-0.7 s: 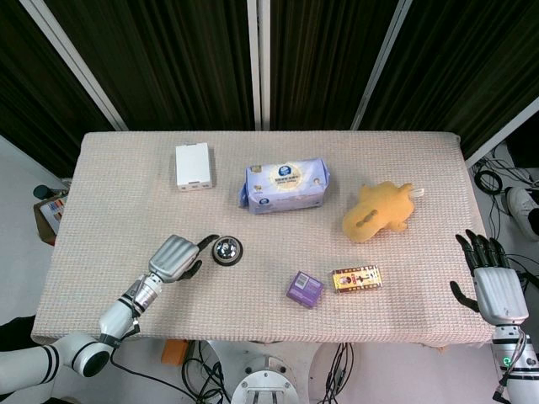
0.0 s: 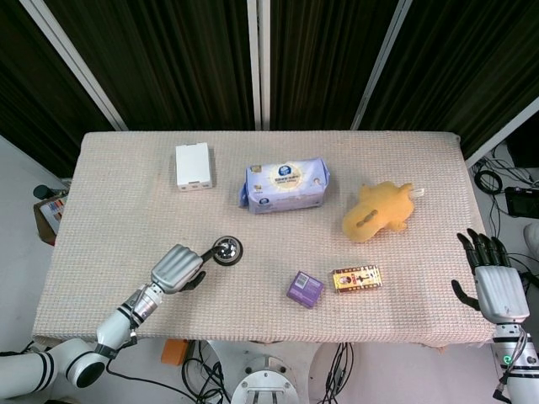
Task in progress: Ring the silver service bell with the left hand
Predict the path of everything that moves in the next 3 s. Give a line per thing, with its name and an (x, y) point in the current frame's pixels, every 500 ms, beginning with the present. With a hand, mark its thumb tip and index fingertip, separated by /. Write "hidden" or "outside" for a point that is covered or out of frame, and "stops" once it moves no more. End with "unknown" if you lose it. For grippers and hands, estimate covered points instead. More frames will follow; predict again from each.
left robot hand: (204, 273)/(223, 247) (206, 269)/(225, 243) (205, 269)/(224, 243) (206, 270)/(224, 244) (206, 270)/(225, 245) (198, 268)/(215, 240) (159, 256)/(169, 218)
right robot hand: (454, 281)/(458, 234) (452, 280)/(456, 233) (452, 281)/(457, 233) (453, 282)/(457, 235) (454, 281)/(458, 234) (456, 281)/(460, 233) (465, 282)/(471, 235)

